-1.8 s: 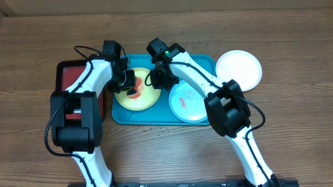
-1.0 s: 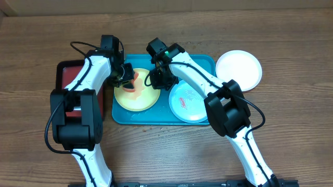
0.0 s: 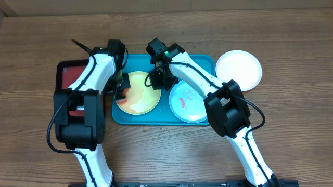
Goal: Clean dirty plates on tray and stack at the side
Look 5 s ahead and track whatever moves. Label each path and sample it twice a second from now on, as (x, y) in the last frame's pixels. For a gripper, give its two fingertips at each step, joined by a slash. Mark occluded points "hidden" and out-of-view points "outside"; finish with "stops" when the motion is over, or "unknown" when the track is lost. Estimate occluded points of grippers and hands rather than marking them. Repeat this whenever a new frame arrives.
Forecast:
yellow plate: (138, 93) (137, 93) (137, 94) (137, 94) (136, 94) (138, 93) (141, 78) (143, 60) (150, 52) (193, 46) (231, 52)
red and dark green sponge: (122, 95) (136, 89) (131, 100) (106, 94) (82, 84) (87, 94) stops
robot's left gripper: (117, 92)/(117, 92) (138, 83)/(138, 83) (126, 100)/(126, 100) (103, 81)/(103, 81) (78, 83)/(79, 83) (83, 93)/(87, 90) (65, 89)/(82, 73) (62, 85)/(79, 65) (62, 85)/(79, 65) (60, 89)/(78, 70) (60, 89)/(77, 70)
robot's right gripper: (162, 89)/(162, 89) (162, 89)/(162, 89) (161, 89)/(161, 89) (161, 90)/(161, 90) (161, 90)/(161, 89) (161, 89)/(161, 89) (177, 64)/(177, 64) (164, 48)/(164, 48) (156, 47)/(156, 47) (223, 48)/(223, 48) (257, 65)/(257, 65)

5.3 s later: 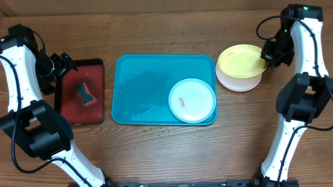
yellow plate: (242, 61) (239, 71) stops
light blue plate: (192, 101) (192, 101) (192, 101) (192, 101) (190, 101) (175, 101) (165, 98) (160, 92) (155, 87) (153, 85) (153, 85)
robot's left gripper: (59, 89)/(77, 70) (59, 89)/(77, 70) (59, 89)/(77, 70) (59, 89)/(77, 70) (59, 89)/(77, 70) (59, 89)/(77, 70) (59, 89)/(77, 70) (64, 90)/(82, 71) (74, 96)/(88, 82) (78, 99)/(89, 89) (85, 96)/(85, 96)
robot's right gripper: (266, 69)/(266, 69) (248, 75)/(258, 79) (207, 82)/(220, 80) (199, 90)/(211, 85) (204, 98)/(213, 95) (187, 103)/(195, 100) (189, 101)/(193, 101) (181, 93)/(181, 93) (177, 87)/(177, 88) stops

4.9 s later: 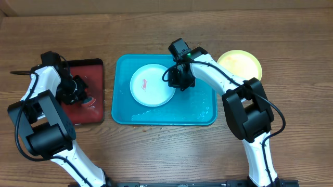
light blue plate: (153, 85) (152, 85) (151, 85) (150, 85) (150, 85) (150, 85) (150, 85) (148, 86) stops
red and dark green sponge: (85, 96) (81, 87) (92, 75) (123, 74) (144, 79) (149, 83) (150, 86) (146, 88) (140, 83) (140, 79) (141, 80)
robot's left gripper: (85, 96)/(85, 96) (80, 84)/(80, 84) (89, 75)/(89, 75) (128, 74)/(128, 74) (147, 78)/(147, 78) (145, 87)/(156, 84) (152, 85)/(152, 85) (146, 86)/(146, 86) (131, 84)/(131, 84) (151, 80)/(152, 80) (131, 86)/(131, 86)
robot's right gripper: (176, 87)/(176, 87) (175, 86)/(175, 86) (174, 85)/(174, 85) (173, 86)/(174, 86) (173, 86)/(174, 86) (173, 86)/(174, 86) (173, 86)/(174, 86) (172, 86)/(173, 86) (170, 88)/(170, 88) stops

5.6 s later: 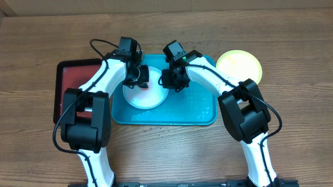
light blue plate: (146, 87) (146, 87) (146, 87) (146, 87) (146, 87) (146, 87) (150, 88) (163, 78) (167, 60) (164, 58) (210, 62)
red and dark green sponge: (143, 81) (142, 95) (139, 83) (134, 91) (113, 86) (92, 90) (83, 96) stops
robot's left gripper: (146, 80)/(146, 80) (138, 96)/(138, 96) (142, 80)/(142, 80) (142, 97)/(142, 97) (107, 79)/(107, 79) (84, 87)/(85, 86) (73, 86)/(85, 79) (64, 78)/(86, 63) stops
robot's right gripper: (170, 88)/(170, 88) (170, 88)/(170, 88) (170, 88)/(170, 88) (170, 88)/(170, 88) (170, 88)/(170, 88) (170, 88)/(170, 88) (171, 88)/(171, 88) (186, 71)/(186, 71) (181, 53)/(181, 53) (173, 51)/(173, 50) (234, 57)/(234, 57)

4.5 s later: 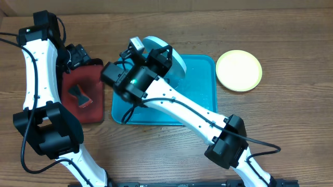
light blue plate: (164, 58) (210, 62) (241, 58) (240, 68) stops
robot's right gripper: (173, 51)/(173, 50) (234, 57)/(234, 57) (271, 64)/(271, 64) (261, 77)/(267, 79) (259, 71)/(284, 82) (235, 99)/(265, 101) (223, 116)/(251, 114) (222, 114)/(250, 113) (223, 121)/(250, 108) (218, 123)/(243, 107) (219, 115)/(245, 101)

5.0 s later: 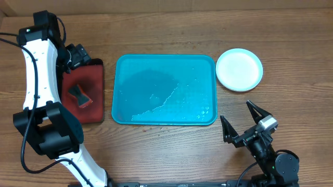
robot's left gripper: (64, 78)/(86, 63) (64, 78)/(86, 63) (64, 78)/(86, 63) (64, 78)/(86, 63) (64, 81)/(87, 66) (50, 77)/(77, 62) (78, 109)/(108, 105) (84, 110)/(112, 107) (85, 108)/(113, 106) (90, 110)/(118, 110) (90, 110)/(119, 110)

